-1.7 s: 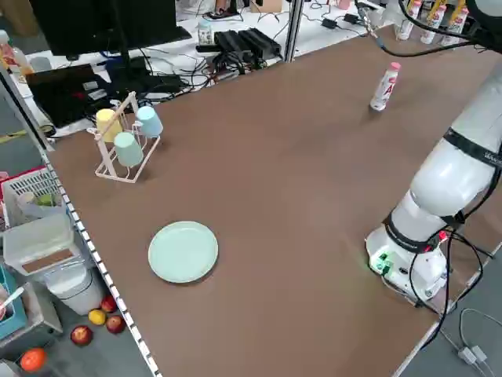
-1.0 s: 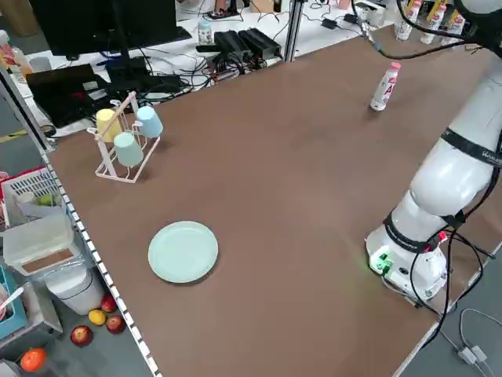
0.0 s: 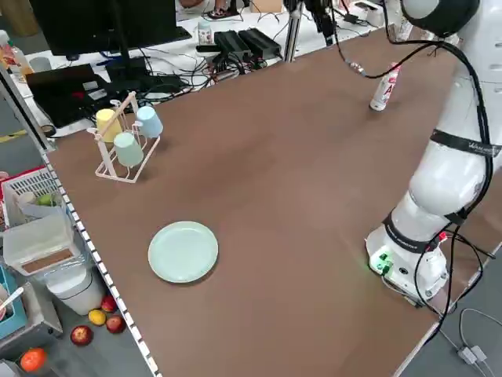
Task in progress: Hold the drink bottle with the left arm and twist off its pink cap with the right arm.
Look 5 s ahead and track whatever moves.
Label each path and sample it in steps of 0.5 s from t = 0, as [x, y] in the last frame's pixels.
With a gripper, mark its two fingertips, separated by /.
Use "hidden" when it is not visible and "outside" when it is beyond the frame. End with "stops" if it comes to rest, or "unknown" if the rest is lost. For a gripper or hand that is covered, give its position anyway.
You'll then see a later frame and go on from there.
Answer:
robot gripper: [330, 42]/[318, 28] [346, 54]/[332, 39] [362, 65]/[347, 51] [371, 71]/[355, 57] [375, 74]/[359, 59] [379, 77]/[362, 62] [382, 81]/[366, 66] [385, 85]/[368, 71] [388, 90]/[371, 76] [391, 93]/[373, 79] [392, 95]/[376, 81]

